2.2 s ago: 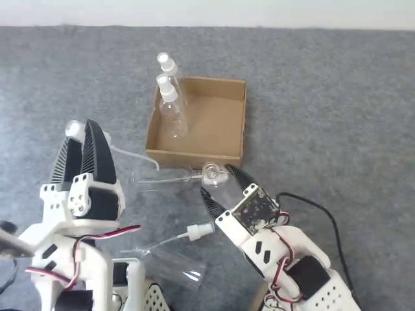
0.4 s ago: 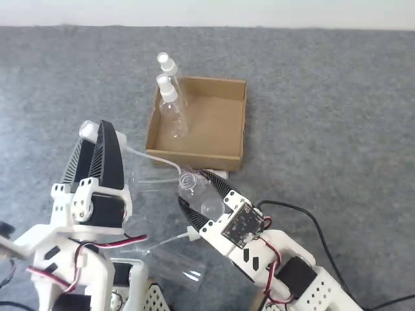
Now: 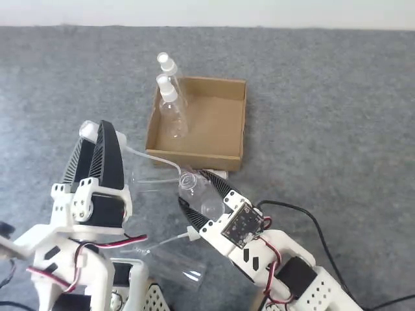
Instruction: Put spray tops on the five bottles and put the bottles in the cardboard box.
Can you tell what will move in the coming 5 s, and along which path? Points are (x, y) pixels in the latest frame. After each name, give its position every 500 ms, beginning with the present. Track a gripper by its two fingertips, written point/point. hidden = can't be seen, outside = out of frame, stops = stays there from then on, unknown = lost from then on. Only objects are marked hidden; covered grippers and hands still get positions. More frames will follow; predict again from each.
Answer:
clear plastic bottle: (202, 196) (203, 197) (203, 197) (203, 197) (203, 197) (209, 195) (209, 195) (213, 192) (217, 189) (215, 182) (207, 190)
white spray top with tube: (121, 144) (121, 144) (139, 148) (153, 152) (176, 159) (188, 170) (191, 176) (197, 171) (204, 167) (207, 157) (210, 171)
left gripper: (82, 136)/(102, 120) (82, 136)/(102, 120) (107, 137)/(128, 125) (128, 138)/(148, 129) (160, 143)/(181, 141) (172, 153)/(195, 152) (172, 157)/(210, 168) (142, 153)/(183, 155) (113, 148)/(155, 142) (136, 146)/(176, 143) (154, 148)/(195, 154)
right gripper: (178, 197)/(198, 170) (180, 198)/(200, 172) (180, 198)/(200, 172) (180, 198)/(200, 172) (180, 198)/(200, 172) (185, 196)/(206, 169) (185, 196)/(206, 169) (189, 190)/(211, 165) (193, 183)/(217, 161) (193, 176)/(220, 154) (188, 189)/(219, 166)

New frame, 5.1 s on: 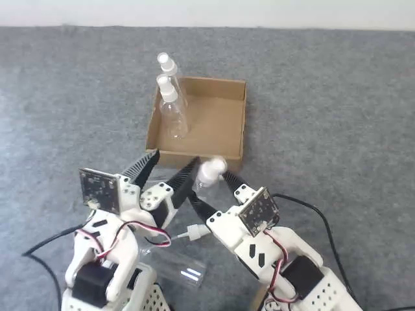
clear plastic bottle: (206, 191) (204, 190) (209, 183) (208, 177) (201, 164) (193, 144) (187, 134) (191, 128) (189, 130) (187, 132) (187, 133)
white spray top with tube: (210, 174) (209, 176) (215, 170) (215, 162) (206, 145) (196, 125) (187, 116) (193, 110) (189, 112) (185, 114) (185, 116)
left gripper: (158, 149)/(198, 156) (143, 146)/(184, 147) (97, 144)/(133, 128) (88, 146)/(122, 127) (77, 146)/(109, 126) (65, 144)/(93, 122) stops
right gripper: (187, 191)/(219, 168) (187, 187)/(219, 166) (192, 182)/(224, 163) (191, 175)/(225, 155) (184, 161)/(217, 140) (175, 139)/(206, 119) (170, 131)/(198, 111) (175, 124)/(202, 106) (173, 129)/(201, 110) (171, 132)/(199, 114) (171, 133)/(198, 115)

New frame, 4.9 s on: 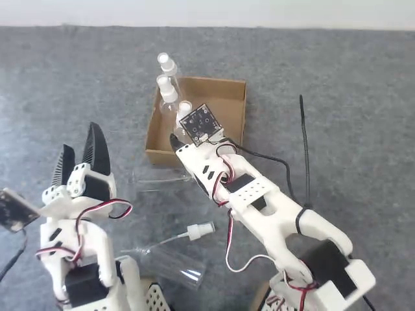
left gripper: (64, 144)/(91, 122) (64, 144)/(91, 122) (64, 144)/(91, 122) (64, 144)/(91, 122) (64, 144)/(91, 122) (64, 144)/(91, 122) (59, 145)/(86, 122) (51, 147)/(78, 123) (43, 148)/(69, 123) (36, 149)/(62, 123) (30, 150)/(55, 123)
right gripper: (171, 133)/(198, 115) (171, 133)/(198, 115) (174, 133)/(203, 113) (173, 134)/(210, 111) (175, 136)/(214, 112) (179, 141)/(220, 116) (190, 155)/(230, 130) (204, 175)/(241, 150) (211, 197)/(246, 170) (194, 234)/(226, 188) (186, 263)/(210, 214)

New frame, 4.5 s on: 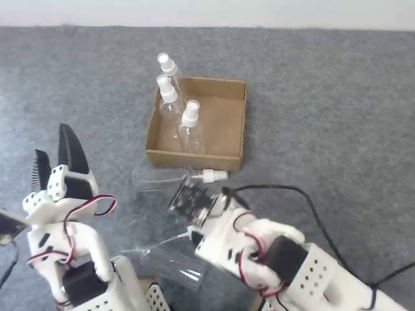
clear plastic bottle: (172, 266) (172, 266) (173, 266) (175, 264) (192, 248) (237, 224) (273, 211) (298, 204) hidden hidden hidden
white spray top with tube: (181, 236) (181, 236) (181, 236) hidden (180, 224) stops
left gripper: (36, 149)/(62, 123) (29, 150)/(55, 123) (26, 150)/(51, 122) stops
right gripper: (193, 236)/(224, 189) (186, 265)/(209, 216) (180, 279)/(197, 238) (177, 277)/(190, 252) (191, 262)/(207, 237) (233, 238)/(253, 218) (269, 227)/(290, 208) (295, 221)/(316, 203) (285, 225)/(307, 208) stops

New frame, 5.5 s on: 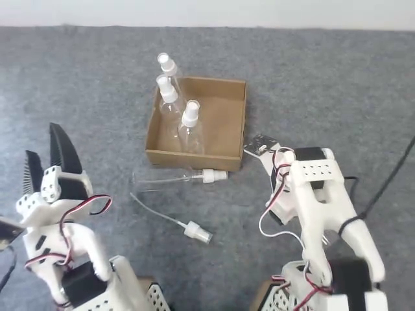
clear plastic bottle: (302, 221) (302, 221) hidden hidden hidden hidden hidden hidden hidden (286, 197) (285, 197)
left gripper: (26, 150)/(51, 122) (26, 150)/(51, 122) (26, 150)/(51, 122) (26, 150)/(50, 122) (26, 150)/(51, 123) (30, 150)/(55, 123) (35, 150)/(59, 123) (38, 150)/(63, 124) (38, 150)/(64, 124) (36, 152)/(66, 127) (71, 148)/(105, 136)
right gripper: (285, 225)/(307, 208) (285, 225)/(307, 208) (281, 222)/(309, 201) (277, 216)/(304, 198) (273, 211)/(299, 195) (270, 208)/(297, 192) (267, 205)/(295, 190) (264, 201)/(293, 188) (264, 194)/(295, 182) (264, 186)/(295, 177) (264, 185)/(295, 176)

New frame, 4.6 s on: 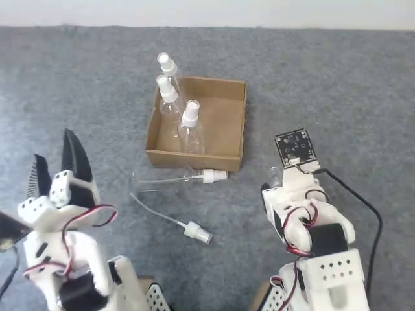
clear plastic bottle: (285, 196) (285, 197) (296, 194) (299, 193) (311, 189) (321, 189) (324, 189) stops
left gripper: (35, 154)/(66, 128) (80, 147)/(114, 138) (113, 157)/(148, 163) (124, 170)/(154, 186) (140, 193)/(156, 219) (172, 208)/(170, 240) (191, 217)/(183, 251) (197, 220)/(190, 249) (199, 218)/(193, 240) (201, 216)/(197, 231) (202, 215)/(199, 225)
right gripper: (264, 184)/(295, 176) (265, 185)/(295, 176) (276, 180)/(307, 174) (280, 177)/(311, 173) (294, 171)/(325, 171) (307, 170)/(337, 173) (312, 169)/(342, 174) stops

